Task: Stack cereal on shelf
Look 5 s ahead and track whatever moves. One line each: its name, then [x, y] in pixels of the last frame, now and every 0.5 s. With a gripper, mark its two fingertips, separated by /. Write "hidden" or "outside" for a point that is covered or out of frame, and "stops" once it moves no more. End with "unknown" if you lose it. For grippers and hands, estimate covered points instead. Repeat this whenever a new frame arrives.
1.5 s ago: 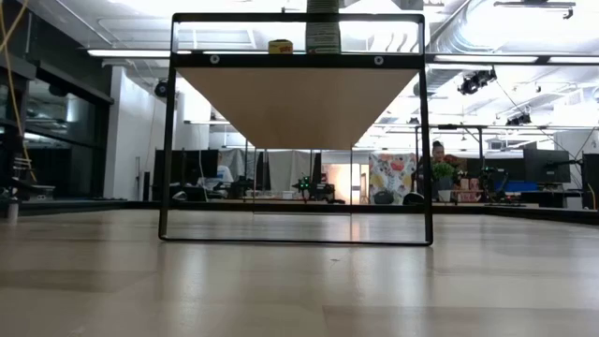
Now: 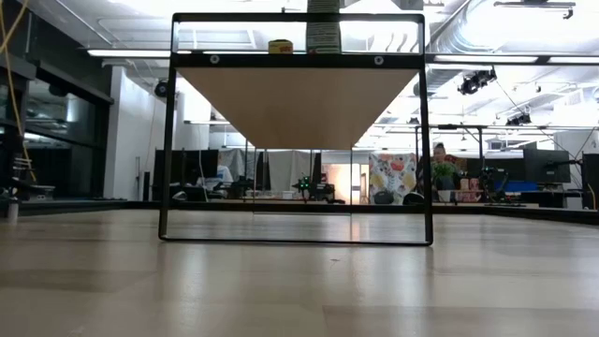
green Apple Jacks cereal cup: hidden hidden [184, 0] [207, 0] [208, 0] hidden [234, 0] hidden hidden hidden hidden
green and white cereal cup: [323, 26] [323, 26] [313, 28] stops

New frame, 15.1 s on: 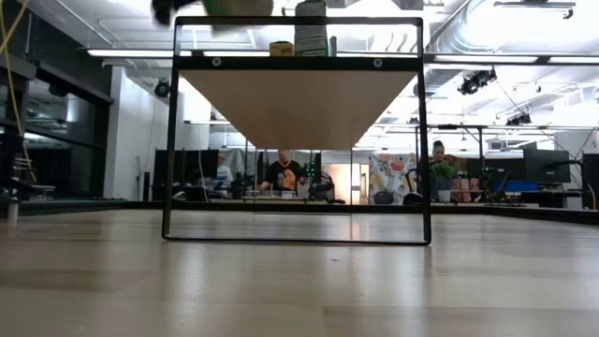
green Apple Jacks cereal cup: [238, 4] [246, 25] [260, 28] [261, 29] [263, 31] [257, 28] stops
robot's left gripper: outside [251, 42]/[259, 33] [257, 55]/[266, 50] [253, 58]/[267, 51] [249, 35]/[264, 24] outside [217, 16]/[219, 14] [234, 54]/[234, 54] [236, 46]/[236, 46] [187, 17]/[187, 17] [188, 47]/[188, 47]

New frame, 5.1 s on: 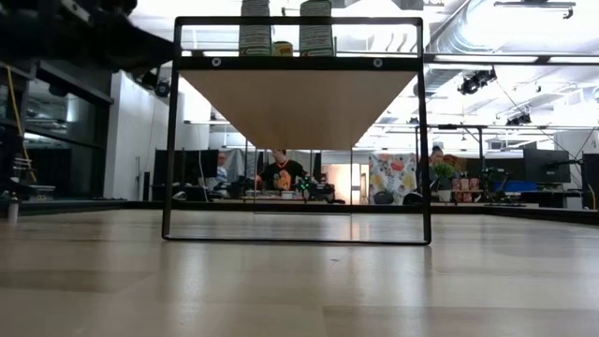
robot's left gripper: [181, 51]/[181, 51] [150, 56]/[150, 56] [145, 60]/[145, 60] [131, 60]/[131, 60] [134, 68]/[134, 68] stops
robot's right gripper: outside outside outside outside outside outside [432, 45]/[432, 45] [469, 35]/[469, 35] [465, 58]/[465, 58] [458, 103]/[458, 103] [459, 110]/[459, 110]

